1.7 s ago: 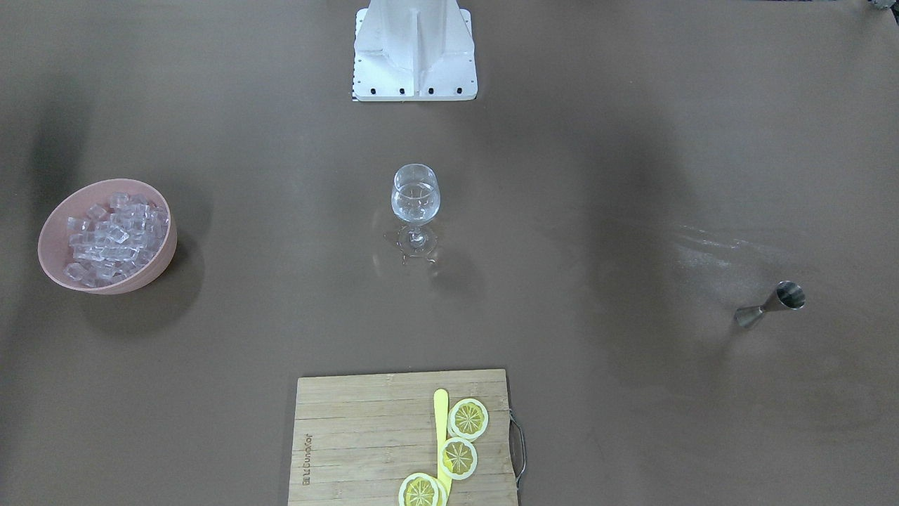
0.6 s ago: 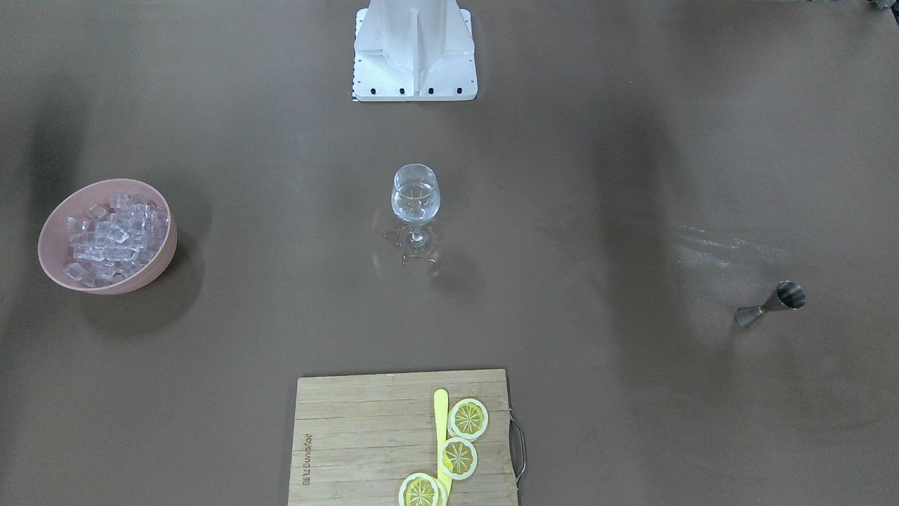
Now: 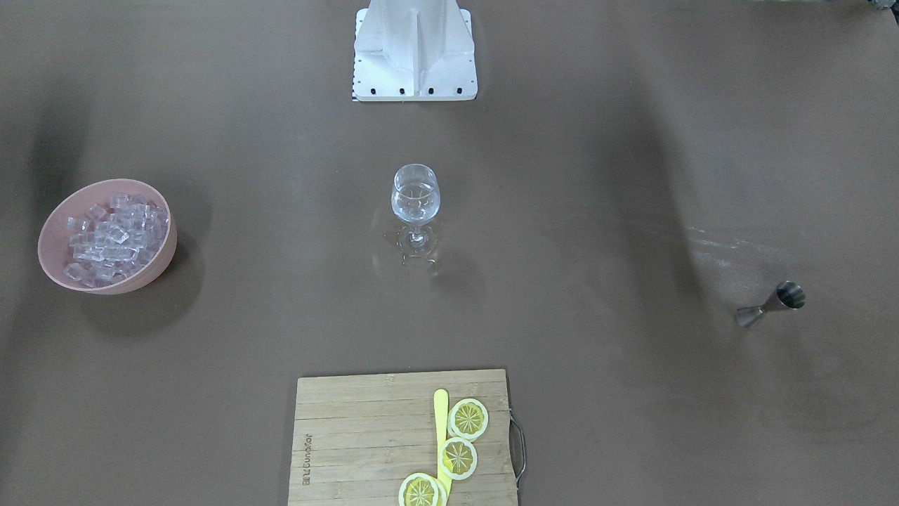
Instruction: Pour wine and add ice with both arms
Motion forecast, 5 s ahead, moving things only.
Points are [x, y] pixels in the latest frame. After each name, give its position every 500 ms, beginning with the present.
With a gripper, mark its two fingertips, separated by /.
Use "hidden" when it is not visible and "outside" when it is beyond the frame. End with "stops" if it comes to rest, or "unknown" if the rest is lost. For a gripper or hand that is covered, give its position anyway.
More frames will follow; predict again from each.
robot's left gripper: outside outside outside outside outside/[879, 241] [871, 279]/[814, 262] [828, 286]/[774, 267] [812, 295]/[759, 278] [796, 304]/[744, 289] [798, 306]/[745, 295] [786, 310]/[734, 299]
robot's right gripper: outside outside outside [4, 238]/outside [9, 241]/outside [16, 242]/outside stops

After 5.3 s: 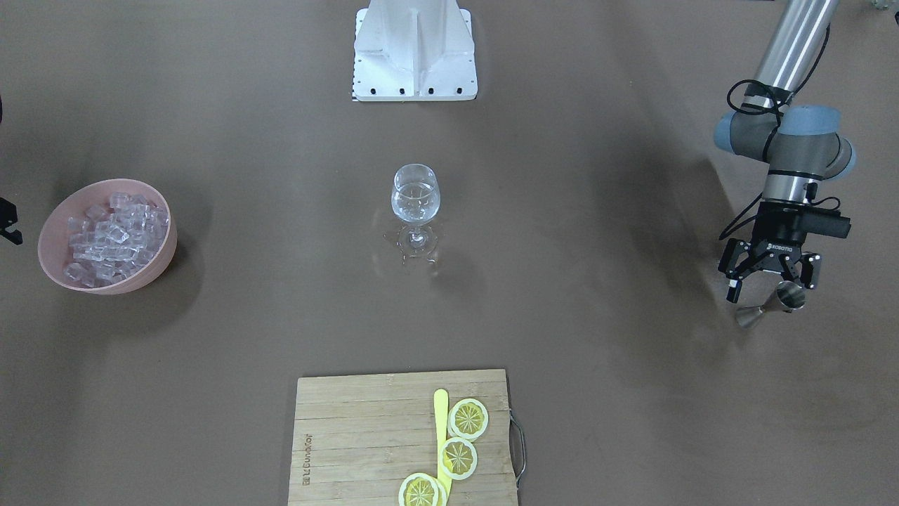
steel jigger: [771, 304] [772, 304] [772, 304] [766, 305] [755, 304] [737, 297] [719, 290] [674, 277] [607, 260] [541, 243] [510, 230]
robot's left gripper: [782, 312]/[732, 303] [779, 314]/[733, 306] [770, 315]/[743, 311] [760, 317]/[748, 315] [754, 314]/[743, 312] [748, 311]/[736, 308] [731, 307]/[717, 303] [661, 300]/[648, 295] [614, 285]/[602, 278] [543, 262]/[532, 254] [519, 253]/[508, 246]

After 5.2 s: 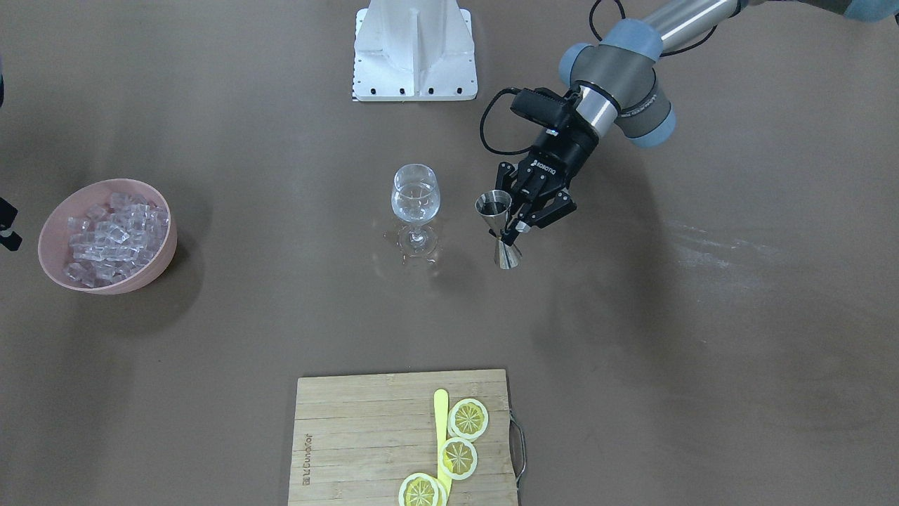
steel jigger: [499, 225] [478, 220] [456, 215] [446, 213] [449, 214] [450, 214] [445, 213] [441, 206] [478, 214] [533, 228] [617, 251]
robot's left gripper: [504, 245]/[495, 239] [466, 230]/[458, 224] [452, 226]/[446, 222] [448, 225]/[445, 223] [451, 226]/[449, 226] [452, 228]/[452, 228] [446, 226]/[447, 228] [442, 217]/[441, 218] [462, 221]/[454, 218] [531, 245]/[519, 240] [610, 268]/[596, 263]
robot's right gripper: [15, 247]/outside [24, 239]/outside [24, 239]/outside [24, 239]/outside [26, 238]/outside [28, 236]/outside [28, 235]/outside [28, 236]/outside [28, 237]/outside [29, 237]/outside [35, 234]/outside

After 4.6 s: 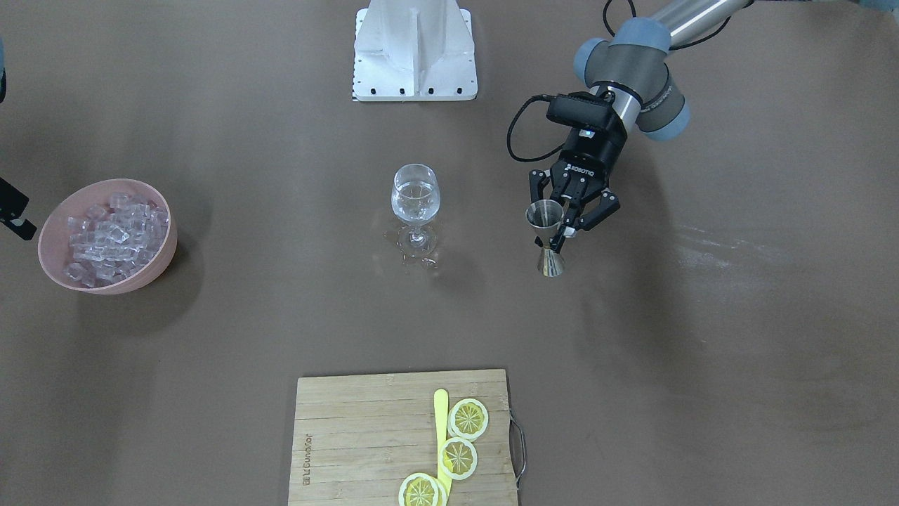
steel jigger: [546, 232] [640, 257] [736, 290] [781, 321] [809, 352] [827, 375] [812, 371] [797, 368] [790, 362] stops
robot's left gripper: [552, 253]/[539, 248] [636, 273]/[623, 268] [734, 298]/[721, 294] [786, 336]/[773, 334] [813, 369]/[800, 369] [822, 384]/[810, 385] [798, 378]/[786, 379] [789, 373]/[778, 374] [790, 369]/[765, 370] [814, 332]/[763, 332] [811, 299]/[764, 295]
robot's right gripper: [30, 236]/outside [41, 234]/outside [74, 228]/[11, 242] [109, 231]/[46, 248] [118, 231]/[55, 248] stops

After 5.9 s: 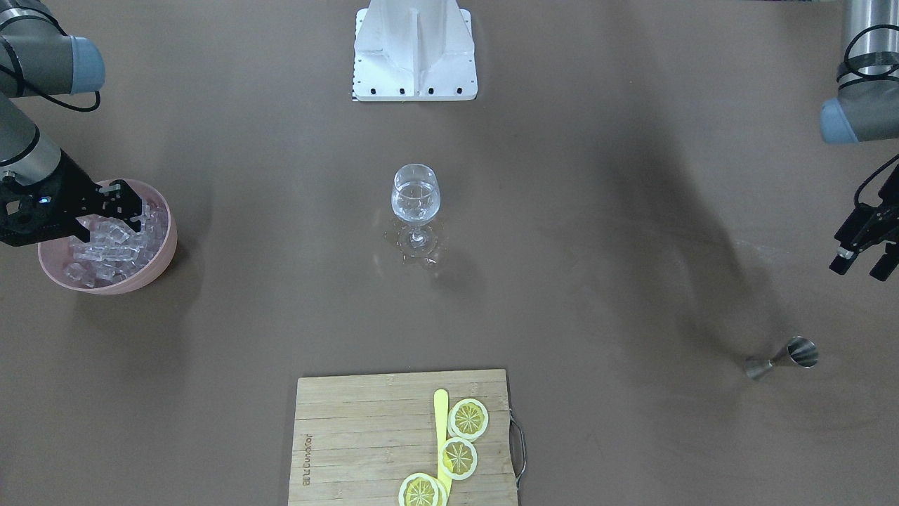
clear ice cube: [115, 232] [115, 232] [143, 226] [230, 207] [317, 189] [387, 173] [404, 167] [410, 179] [414, 195] stops
robot's left gripper: [874, 280]/[837, 274] [877, 280]/[839, 274] [876, 281]/[838, 274] [883, 278]/[845, 272] outside/[879, 276] outside outside outside outside outside outside
robot's right gripper: [137, 229]/[90, 239] [127, 229]/[95, 236] [127, 226]/[111, 230] [170, 216]/[151, 220] [310, 189]/[291, 191] [407, 168]/[390, 170] [418, 164]/[400, 166] [432, 162]/[387, 167] [338, 182]/[285, 189] [159, 233]/[91, 246] [5, 251]/outside

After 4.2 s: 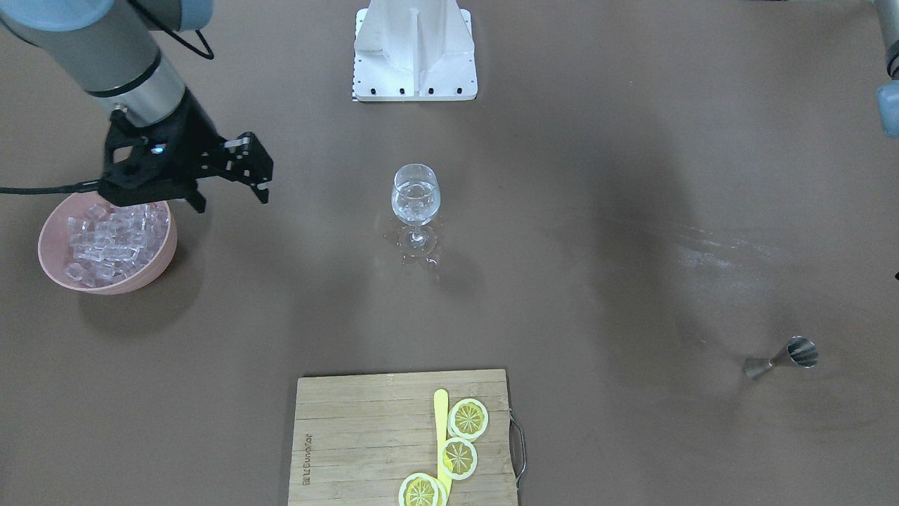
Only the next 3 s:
robot's right gripper: [266, 201]/[210, 209] [85, 250]/[9, 264] outside outside outside outside outside

